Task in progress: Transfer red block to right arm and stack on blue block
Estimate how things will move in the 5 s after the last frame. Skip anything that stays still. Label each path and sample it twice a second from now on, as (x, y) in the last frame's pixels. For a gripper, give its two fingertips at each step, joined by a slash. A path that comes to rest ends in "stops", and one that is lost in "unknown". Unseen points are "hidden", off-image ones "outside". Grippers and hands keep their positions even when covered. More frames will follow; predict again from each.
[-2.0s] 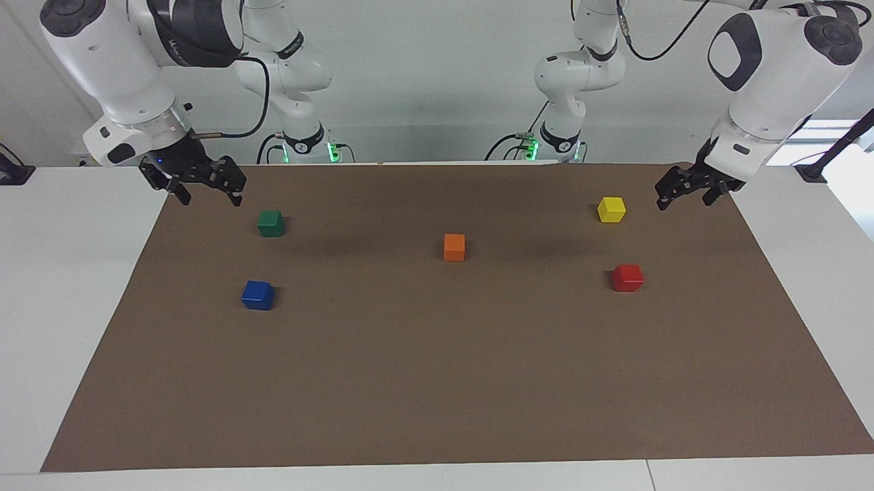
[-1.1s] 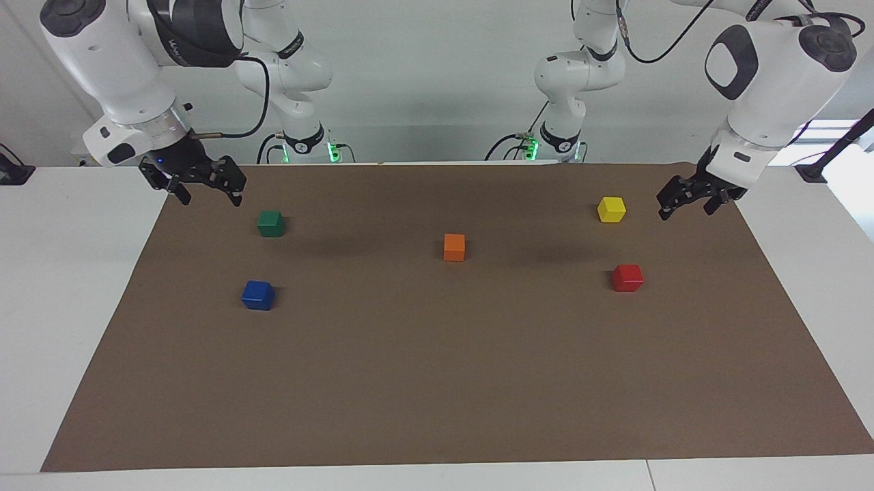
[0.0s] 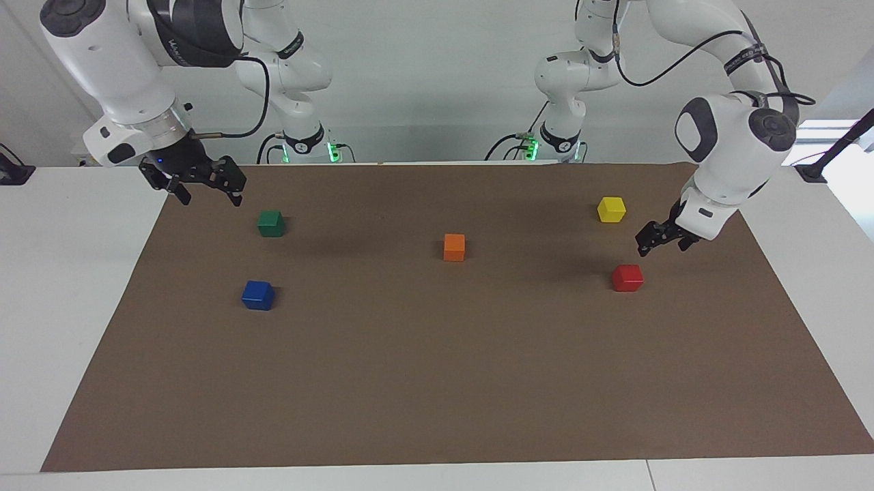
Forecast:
red block: (627, 278) (627, 278) (627, 278) (627, 278) (629, 277) (625, 270) (592, 249) (551, 227) (512, 212) (461, 197) (439, 187)
robot's left gripper: (643, 254)/(680, 249) (628, 269)/(663, 264) (618, 277)/(653, 274) (612, 282)/(647, 281) (613, 281)/(641, 280) (611, 276)/(628, 271) (590, 259)/(597, 245) (546, 239)/(545, 221) (512, 225)/(508, 205) (459, 211)/(455, 191) (427, 195)/(420, 174)
robot's right gripper: (189, 200)/(237, 202) (189, 200)/(237, 202) (178, 198)/(225, 201) (180, 199)/(227, 201) (180, 198)/(227, 201) (211, 205)/(254, 198) (281, 224)/(296, 192) (333, 213)/(321, 176) (366, 206)/(336, 184) (396, 210)/(367, 191) (416, 216)/(390, 196)

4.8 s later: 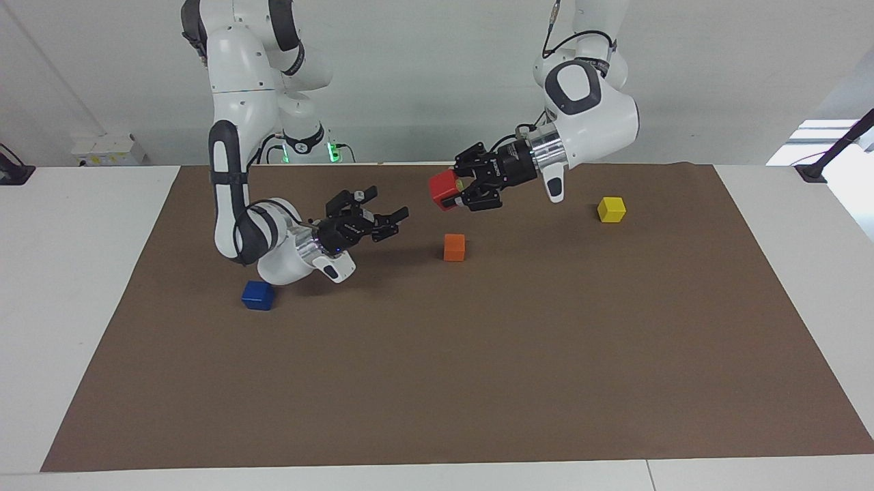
red block: (445, 188) (430, 187) (422, 192) (419, 207) (412, 213) (413, 213) (422, 217) (422, 217) (368, 207) (293, 231) (240, 260)
robot's left gripper: (444, 203)/(439, 182) (421, 195)/(412, 175) (423, 206)/(413, 186) (421, 225)/(412, 206) (412, 226)/(403, 207) (413, 227)/(403, 206) (429, 236)/(412, 204) (492, 246)/(474, 211) (565, 246)/(554, 216) (608, 242)/(619, 225) (640, 226)/(672, 214)
robot's right gripper: (406, 209)/(377, 190) (424, 219)/(399, 199) (424, 221)/(399, 200) (431, 220)/(407, 199) (431, 217)/(417, 204) (431, 218)/(417, 205) (437, 221)/(424, 207) (437, 225)/(427, 208) (376, 217)/(382, 202) (273, 237)/(296, 231) (222, 267)/(251, 267)

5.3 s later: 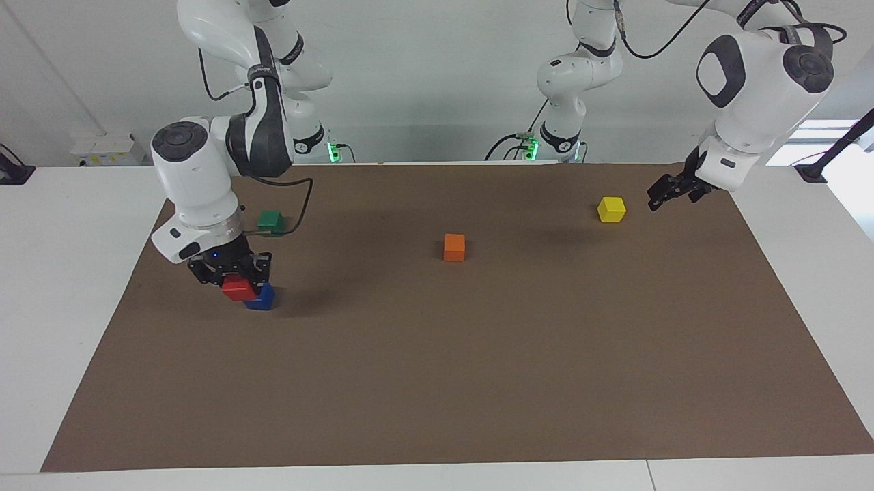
robot's right gripper: (229, 291)/(256, 291) (234, 291)/(259, 292) (233, 286)/(258, 287) (240, 288)/(262, 290) (238, 287)/(260, 289) (239, 290)/(261, 292) (239, 291)/(261, 294) (239, 294)/(261, 297) (239, 294)/(263, 297) (231, 289)/(269, 294) (223, 253)/(265, 257)

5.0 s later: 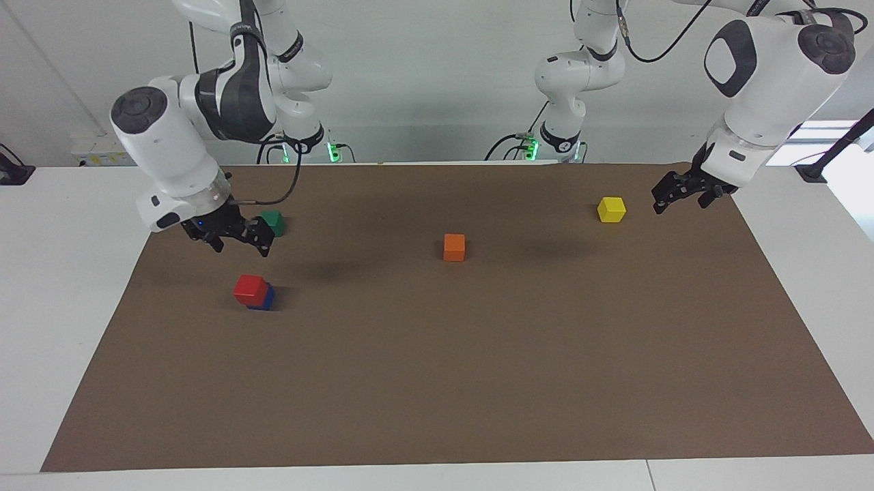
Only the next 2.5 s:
robot's right gripper: (221, 248)/(264, 252) (209, 194)/(254, 197) (201, 194)/(248, 194) (193, 195)/(242, 194) (186, 199)/(236, 199) (185, 199)/(235, 199)

